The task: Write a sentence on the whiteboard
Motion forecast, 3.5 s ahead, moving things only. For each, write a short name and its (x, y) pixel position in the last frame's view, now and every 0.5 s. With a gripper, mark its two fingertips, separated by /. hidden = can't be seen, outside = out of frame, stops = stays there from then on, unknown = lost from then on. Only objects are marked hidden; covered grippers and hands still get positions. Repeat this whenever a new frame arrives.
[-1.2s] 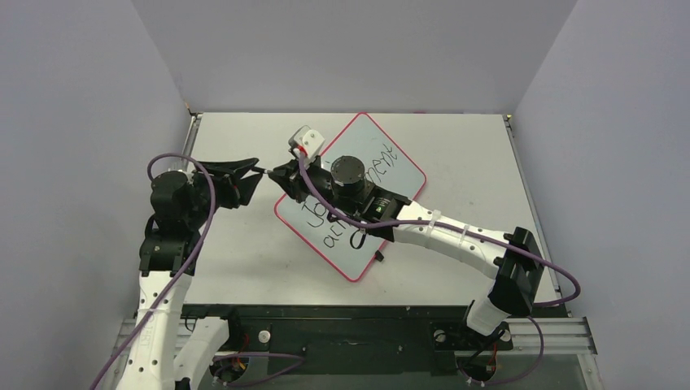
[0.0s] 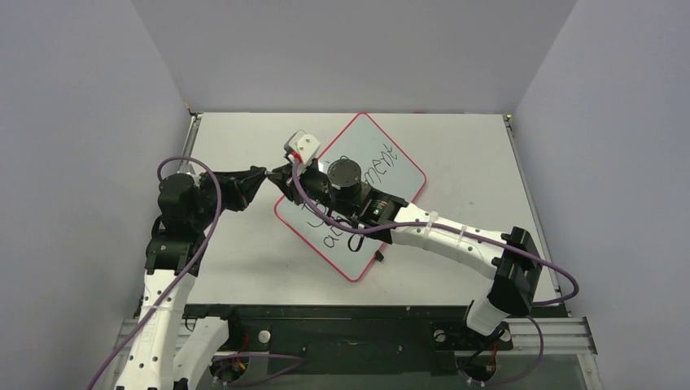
whiteboard marker with black cap: (273, 173) (268, 186) (260, 209) (251, 233) (261, 241) (273, 243) stops
robot's left gripper: (265, 171)/(264, 169) (254, 172)/(253, 169) (217, 177)/(217, 175) (234, 220)/(236, 219) (263, 231)/(265, 230) (262, 234)/(270, 230) (235, 207)/(251, 199) (217, 172)/(239, 165)
robot's right gripper: (267, 177)/(271, 172) (271, 195)/(294, 167) (319, 176)/(350, 152) (354, 176)/(387, 161) (367, 182)/(399, 169) (374, 184)/(406, 172) (376, 185)/(409, 173) (386, 187)/(420, 177)

